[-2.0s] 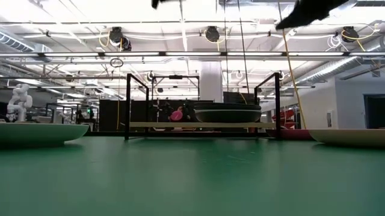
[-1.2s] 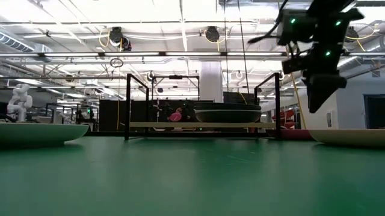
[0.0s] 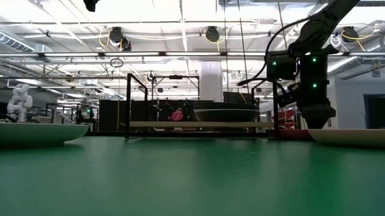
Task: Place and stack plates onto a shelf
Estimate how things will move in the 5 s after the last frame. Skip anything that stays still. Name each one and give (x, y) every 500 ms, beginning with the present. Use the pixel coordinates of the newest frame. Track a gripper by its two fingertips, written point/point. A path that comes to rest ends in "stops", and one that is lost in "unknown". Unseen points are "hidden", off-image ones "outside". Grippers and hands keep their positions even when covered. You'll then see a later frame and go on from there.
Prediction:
pink plate: (299, 134) (309, 129) (315, 112) (261, 90) (206, 67) (170, 64) (166, 84) (173, 91) (170, 85) (166, 102) (166, 109)
robot's left gripper: outside outside outside outside outside outside outside outside stops
robot's right gripper: (312, 132)/(311, 129) (308, 125)/(308, 124) (303, 103)/(303, 103) (266, 52)/(266, 52) (203, 39)/(203, 39) (171, 67)/(171, 67) (171, 81)/(171, 81) (176, 87)/(176, 87) (172, 83)/(172, 83) (171, 97)/(171, 97) (169, 96)/(170, 95)

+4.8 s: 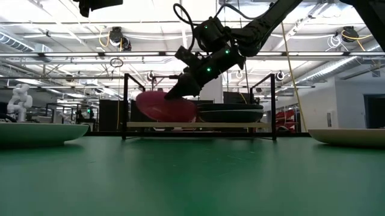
pink plate: (167, 107) (164, 113) (162, 116) stops
light green plate: (32, 134) (32, 134) (32, 134) (32, 134) (32, 134) (32, 134) (34, 134) (42, 134) (76, 109) (147, 75) (166, 81)
robot's left gripper: (124, 2)/outside (123, 3)/outside (122, 22)/(123, 15) (110, 82)/(110, 78) (82, 117)/(79, 116) (84, 122)/(76, 123) (84, 134)/(76, 134) (75, 138)/(74, 138) (103, 104)/(103, 104) (157, 60)/(157, 60) (163, 70)/(163, 70)
robot's right gripper: (169, 95)/(170, 95) (169, 92)/(170, 91) (193, 13)/(192, 14) outside (240, 1)/(236, 3) outside stops

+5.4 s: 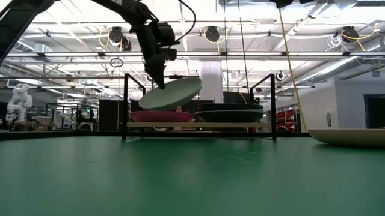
light green plate: (170, 94) (162, 112) stops
beige plate: (360, 137) (360, 137) (360, 137) (360, 137) (360, 137) (360, 137) (359, 137) (359, 137) (354, 137) (294, 107) (211, 65)
robot's left gripper: (162, 88)/(163, 88) (159, 88)/(161, 87) (163, 17)/(164, 14) outside (139, 13)/(139, 8) (139, 19)/(138, 13) (138, 20)/(138, 14) (138, 23)/(138, 17) (138, 26)/(137, 20) (137, 31)/(137, 27) (138, 25)/(138, 20)
robot's right gripper: outside outside (261, 18)/(258, 19) (260, 27)/(258, 28) (297, 70)/(291, 73) (335, 103)/(325, 105) (352, 128)/(345, 127) (340, 112)/(335, 115) (361, 139)/(356, 137) (318, 93)/(317, 93) (209, 42)/(209, 42)

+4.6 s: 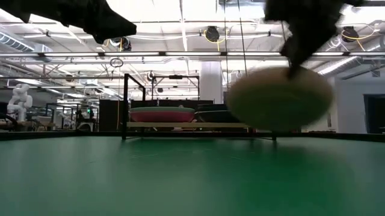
beige plate: (279, 100) (194, 56) (173, 90) (167, 102) (163, 109) stops
black plate: hidden hidden hidden hidden hidden hidden hidden hidden hidden (12, 115) (77, 107)
robot's left gripper: (137, 31)/(136, 27) (138, 25)/(138, 20) (139, 21)/(139, 17) (139, 21)/(139, 17) (137, 29)/(137, 25) (129, 46)/(128, 40) (51, 90)/(44, 79) outside outside outside (153, 41)/(153, 40)
robot's right gripper: (290, 74)/(290, 74) (200, 49)/(200, 49) (180, 90)/(180, 90) (175, 90)/(175, 87) (188, 51)/(189, 48) outside outside outside outside stops

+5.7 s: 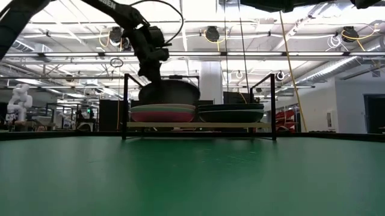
black plate: (169, 95) (163, 105) stops
robot's left gripper: (160, 86)/(161, 85) (159, 72)/(162, 69) outside outside outside (97, 14)/(97, 14) (99, 24)/(99, 24) (100, 27)/(100, 27) stops
robot's right gripper: outside outside/(243, 1) outside outside (305, 1)/(305, 1) (308, 7)/(308, 7) (306, 17)/(306, 17) (304, 27)/(304, 27) stops

